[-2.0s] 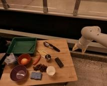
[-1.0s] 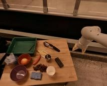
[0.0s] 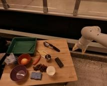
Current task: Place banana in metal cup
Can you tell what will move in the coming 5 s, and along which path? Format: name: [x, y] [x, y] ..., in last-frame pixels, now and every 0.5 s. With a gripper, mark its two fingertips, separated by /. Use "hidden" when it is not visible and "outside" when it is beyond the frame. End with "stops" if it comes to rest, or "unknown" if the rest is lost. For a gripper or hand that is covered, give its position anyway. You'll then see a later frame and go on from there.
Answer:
robot's right gripper: [74, 50]/[84, 54] [70, 48]/[80, 51] [58, 47]/[67, 47] [54, 47]/[63, 46] [52, 46]/[62, 46] [45, 45]/[54, 44] [41, 46]/[49, 44] [41, 46]/[49, 44] [38, 49]/[46, 47] [38, 51]/[46, 49] [39, 52]/[46, 50]

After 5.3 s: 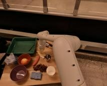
partly peeled banana: [42, 54] [41, 54] [44, 50] [47, 48] [50, 48] [50, 48] [49, 51] [48, 54] [48, 57] stops
robot's right gripper: [40, 52]/[43, 51] [41, 52]/[42, 52] [44, 48]/[45, 48] [48, 46]/[49, 46] [51, 45]/[51, 45] [51, 45]/[52, 45] [50, 48]/[51, 48] [50, 52]/[50, 52] [47, 55]/[51, 54] [45, 55]/[52, 54] [46, 54]/[53, 53]

